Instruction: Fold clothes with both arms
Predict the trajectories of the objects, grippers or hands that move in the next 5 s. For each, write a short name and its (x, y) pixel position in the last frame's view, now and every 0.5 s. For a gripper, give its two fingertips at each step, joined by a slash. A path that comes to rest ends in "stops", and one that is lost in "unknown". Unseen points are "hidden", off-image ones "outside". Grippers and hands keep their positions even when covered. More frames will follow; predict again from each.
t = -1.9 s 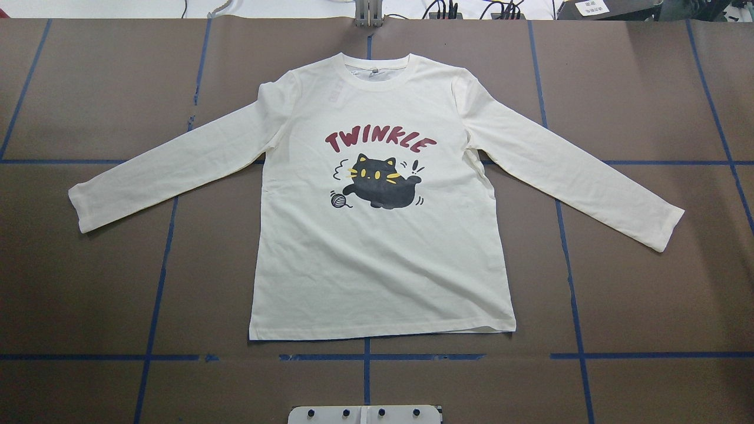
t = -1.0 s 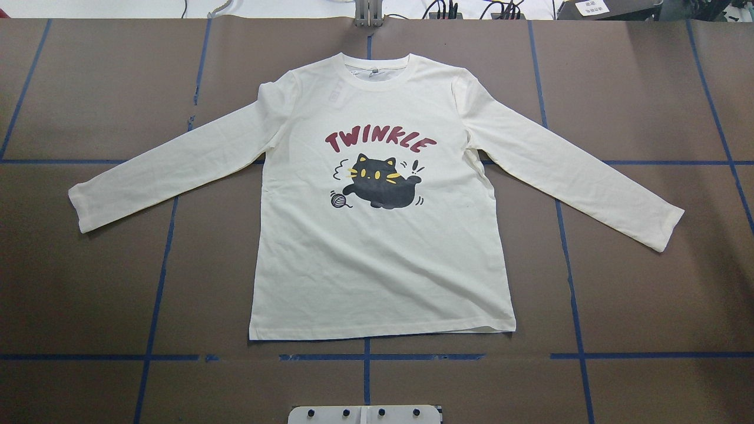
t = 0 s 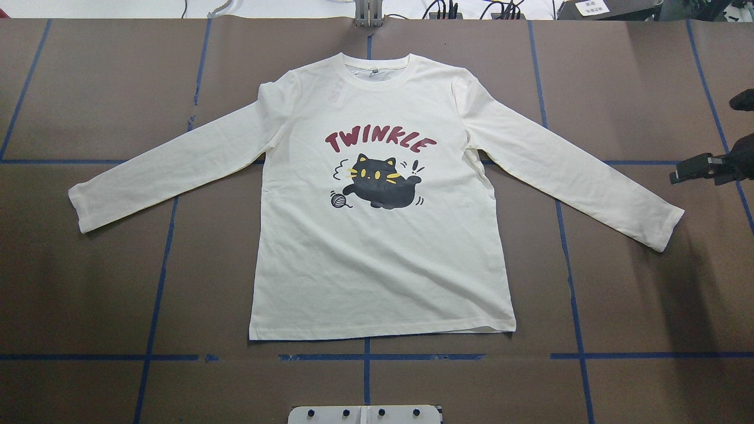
white long-sleeve shirt: (378, 194) (378, 194) (378, 194) (378, 194) (378, 194) (378, 194) (377, 194) (371, 196) (365, 197) (359, 198) (356, 199)
robot's right gripper: (667, 186)/(708, 186) (662, 206)/(703, 206) (653, 226)/(693, 224) (650, 232)/(690, 230) (651, 233)/(685, 232) (654, 232)/(669, 231) (653, 220)/(655, 220) (612, 169)/(613, 169) (500, 80)/(502, 81) (372, 71)/(374, 71) (317, 142)/(319, 142)

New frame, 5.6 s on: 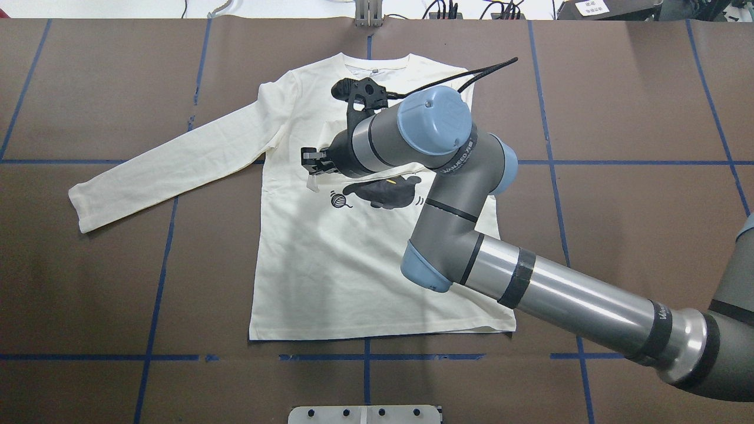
robot's left gripper: outside outside outside outside outside outside outside/(9, 110) (22, 151)/(65, 143) (56, 197)/(98, 186) (56, 211)/(98, 200) (55, 212)/(97, 202)
robot's right gripper: (311, 169)/(313, 169) (301, 165)/(303, 165) (294, 165)/(295, 165) (293, 171)/(296, 171) (260, 163)/(290, 167) (254, 154)/(301, 162) (338, 131)/(386, 137) (480, 119)/(527, 118) (533, 124)/(579, 121) stops

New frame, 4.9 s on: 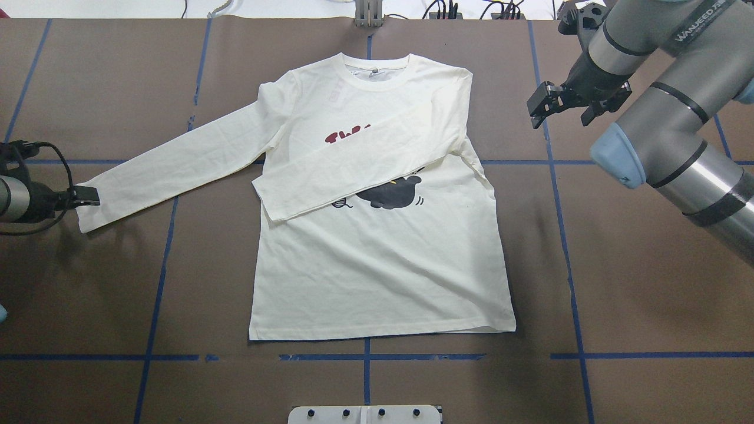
white long-sleeve shirt: (353, 200) (353, 200) (353, 200) (355, 200) (359, 200) (366, 201) (375, 201) stops
robot's left gripper: (55, 212)/(97, 202) (64, 211)/(93, 203) (77, 208)/(85, 206) (90, 201)/(91, 201) (138, 161)/(138, 161) (222, 89)/(223, 89) (311, 55)/(312, 54) (421, 70)/(421, 70) (445, 101)/(445, 101) (479, 164)/(481, 163) (463, 182)/(501, 164)
robot's right gripper: (535, 125)/(580, 123) (533, 126)/(579, 123) (533, 126)/(579, 123) (539, 130)/(584, 127) (581, 148)/(628, 146) (634, 174)/(680, 173) (643, 180)/(689, 180) (644, 180)/(690, 181) (644, 181)/(691, 181) (641, 181)/(687, 182) (635, 177)/(680, 178)

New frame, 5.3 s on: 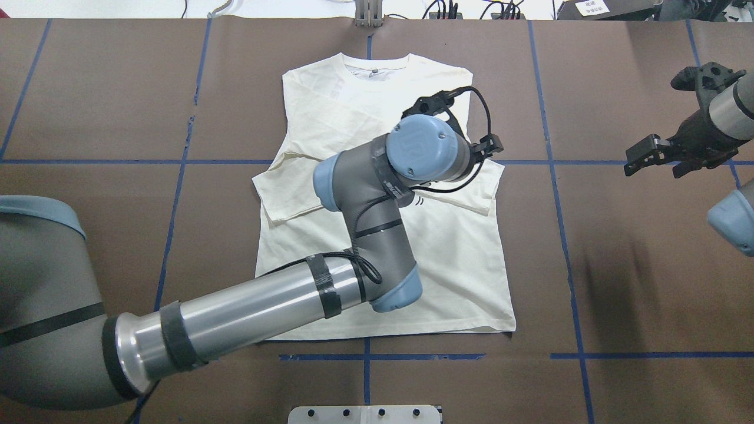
robot's left gripper: (431, 173)/(472, 155) (330, 176)/(374, 167) (242, 186)/(291, 183) (236, 191)/(285, 188) (236, 192)/(285, 189) (237, 193)/(286, 191) (236, 194)/(285, 192) (235, 195)/(284, 193) (235, 229)/(281, 223) (236, 298)/(277, 285) (249, 336)/(285, 324)
robot's right gripper: (617, 171)/(663, 173) (542, 200)/(588, 207) (490, 285)/(534, 293) (495, 326)/(536, 332) (492, 327)/(526, 332) (495, 321)/(526, 325) (496, 319)/(520, 322) (506, 319)/(507, 320) (501, 314)/(502, 314) (496, 314)/(497, 314) (495, 311)/(495, 312)

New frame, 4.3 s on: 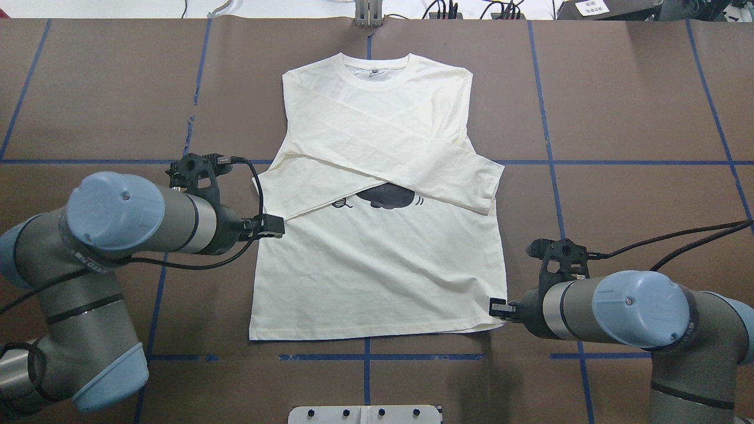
white long-sleeve shirt: (379, 204) (379, 204) (379, 204) (379, 204) (379, 204) (379, 205) (375, 211) (367, 238) (361, 264) (358, 219) (357, 195)
robot's left gripper: (232, 267)/(276, 256) (245, 326)/(282, 314) (250, 337)/(283, 325) (241, 330)/(274, 318) (246, 331)/(270, 323) (258, 325)/(259, 325) (242, 330)/(243, 329) (204, 374)/(205, 374) (203, 388)/(204, 388) (196, 285)/(197, 285) (213, 191)/(214, 191)
robot's right gripper: (499, 312)/(500, 313) (494, 314)/(495, 314) (495, 309)/(496, 310) (495, 308)/(496, 309) (496, 308)/(497, 308) (497, 307)/(499, 307) (503, 310)/(503, 310) (525, 340)/(526, 340) (520, 353)/(521, 353) (498, 248)/(499, 248) (484, 163)/(485, 163)

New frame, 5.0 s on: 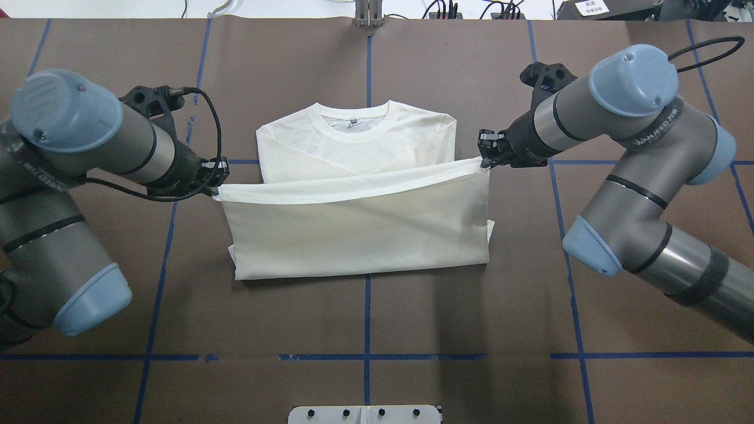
white long-sleeve shirt: (357, 194) (355, 184) (355, 180) (356, 180) (358, 178) stops
robot's left gripper: (213, 189)/(214, 189) (213, 139)/(214, 139) (223, 129)/(223, 128) (228, 127)/(229, 127) (232, 127)/(232, 127) (233, 123)/(234, 123) (234, 122)/(235, 121) (235, 121)/(238, 120) (216, 121)/(249, 109) (208, 111)/(250, 95) (209, 113)/(252, 98)
robot's right gripper: (484, 162)/(485, 162) (472, 126)/(473, 127) (465, 119)/(466, 120) (459, 116)/(460, 116) (463, 107)/(464, 108) (465, 102)/(466, 102) (463, 100)/(464, 101) (458, 100)/(468, 104) (436, 112)/(470, 124) (443, 140)/(483, 152) (457, 169)/(497, 180)

